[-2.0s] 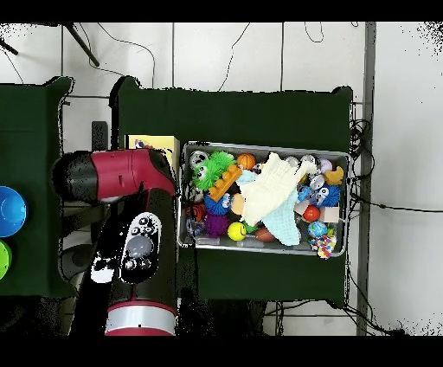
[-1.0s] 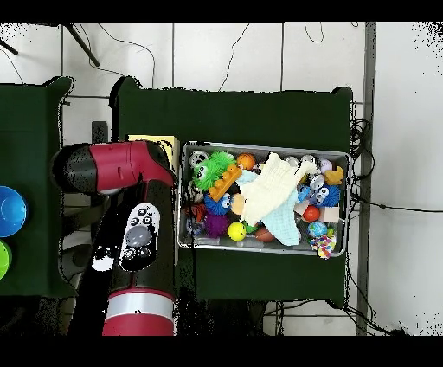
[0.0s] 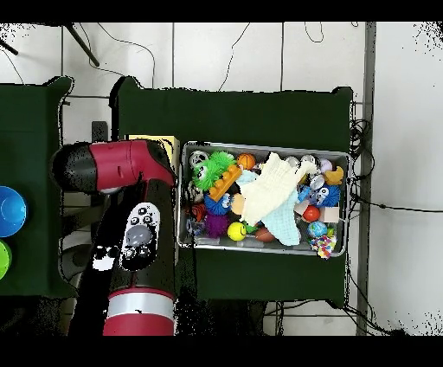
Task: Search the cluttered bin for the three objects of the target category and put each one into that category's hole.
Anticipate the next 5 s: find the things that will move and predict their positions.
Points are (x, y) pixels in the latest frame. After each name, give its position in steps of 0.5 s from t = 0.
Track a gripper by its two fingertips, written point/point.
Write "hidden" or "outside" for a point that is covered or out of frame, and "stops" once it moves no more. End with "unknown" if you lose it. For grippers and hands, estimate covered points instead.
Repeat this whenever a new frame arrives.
gripper: (134, 160)/(134, 160) (135, 159)/(135, 159) (144, 169)/(144, 169) (146, 171)/(146, 171) (146, 171)/(146, 171) (146, 171)/(146, 171) stops

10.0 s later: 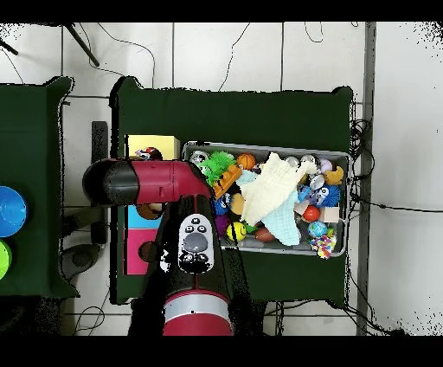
gripper: (146, 165)/(146, 165) (146, 165)/(146, 165) (146, 165)/(146, 165) (146, 164)/(146, 164) (146, 164)/(146, 164) (146, 163)/(146, 163) (146, 162)/(146, 162) (146, 162)/(146, 162) (149, 152)/(149, 152) (160, 143)/(160, 143) (159, 143)/(160, 143)

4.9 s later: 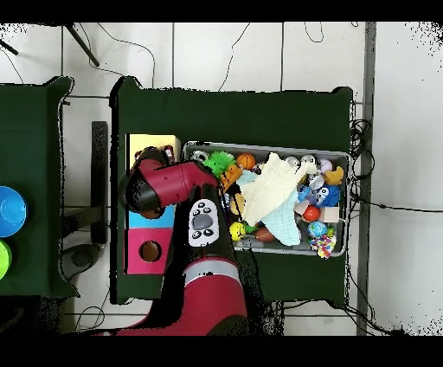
gripper: (160, 143)/(160, 143) (159, 143)/(160, 143) (159, 143)/(160, 143) (159, 143)/(160, 143) (156, 145)/(159, 145) (153, 153)/(161, 152) (151, 154)/(161, 152) (151, 157)/(161, 154) (149, 159)/(160, 157) (149, 161)/(160, 159) (151, 172)/(166, 169)

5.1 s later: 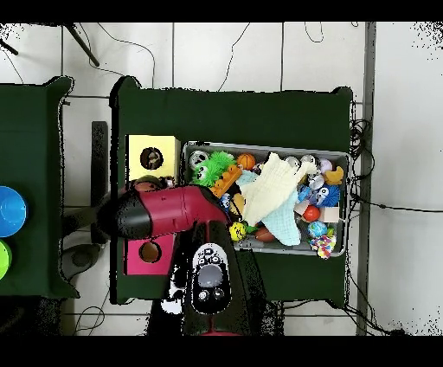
gripper: (154, 178)/(169, 176) (160, 183)/(175, 182) (167, 186)/(182, 185) (180, 185)/(195, 185) (195, 181)/(210, 181) (210, 188)/(225, 188) (192, 193)/(207, 192) (184, 192)/(198, 190) (198, 184)/(213, 183) (203, 181)/(217, 180) (209, 176)/(223, 176)

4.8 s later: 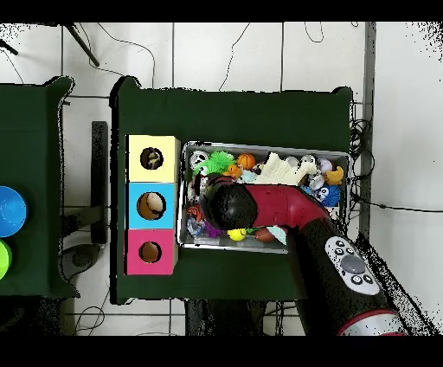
gripper: (210, 176)/(224, 176) (217, 170)/(232, 168) (210, 169)/(224, 165) (222, 171)/(234, 165) (246, 174)/(257, 167) (261, 176)/(274, 171) (272, 184)/(285, 181) (268, 184)/(276, 183) (269, 182)/(269, 182) (268, 180)/(268, 180) (255, 179)/(255, 179)

